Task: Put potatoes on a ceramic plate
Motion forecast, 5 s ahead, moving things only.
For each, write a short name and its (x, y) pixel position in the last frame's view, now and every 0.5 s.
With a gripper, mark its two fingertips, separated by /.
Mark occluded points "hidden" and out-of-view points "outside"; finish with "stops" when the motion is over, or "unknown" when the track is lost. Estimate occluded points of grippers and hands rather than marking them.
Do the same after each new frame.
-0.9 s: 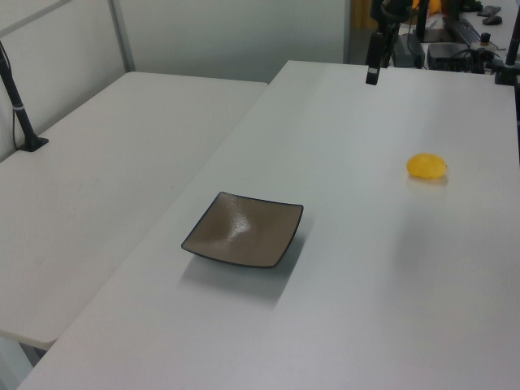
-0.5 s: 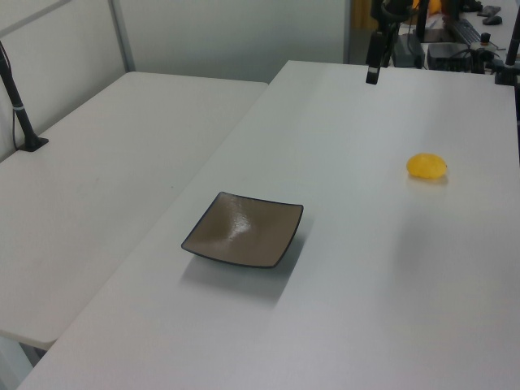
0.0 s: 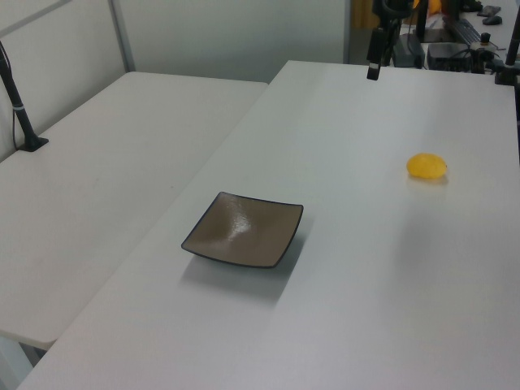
yellow potato: (427, 166) (427, 166) (427, 166) (427, 166) (427, 166) (427, 166) (427, 166) (427, 166) (425, 164) (416, 145) (398, 102)
gripper: (383, 65)/(372, 80) (399, 64)/(388, 80) (423, 89)/(418, 106) (442, 108)/(439, 126) (444, 131)/(441, 150) (434, 141)/(429, 160) (430, 150)/(424, 169) (430, 159)/(426, 179) (430, 164)/(426, 181) (419, 149)/(416, 163) (402, 103)/(399, 116)

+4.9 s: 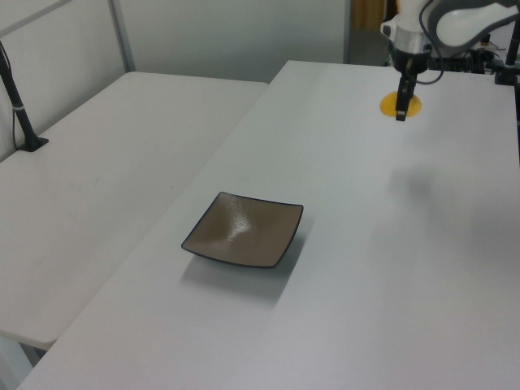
yellow potato: (401, 105) (381, 79) (348, 81) (299, 118) (256, 168) (244, 205) (241, 222) (239, 231) stops
gripper: (404, 107)/(400, 120) (387, 79)/(384, 90) (360, 84)/(356, 95) (303, 125)/(294, 136) (261, 172)/(252, 184) (247, 210)/(239, 223) (245, 220)/(237, 234) (246, 210)/(236, 231) (283, 142)/(271, 162) (378, 64)/(363, 79) (410, 59)/(395, 75)

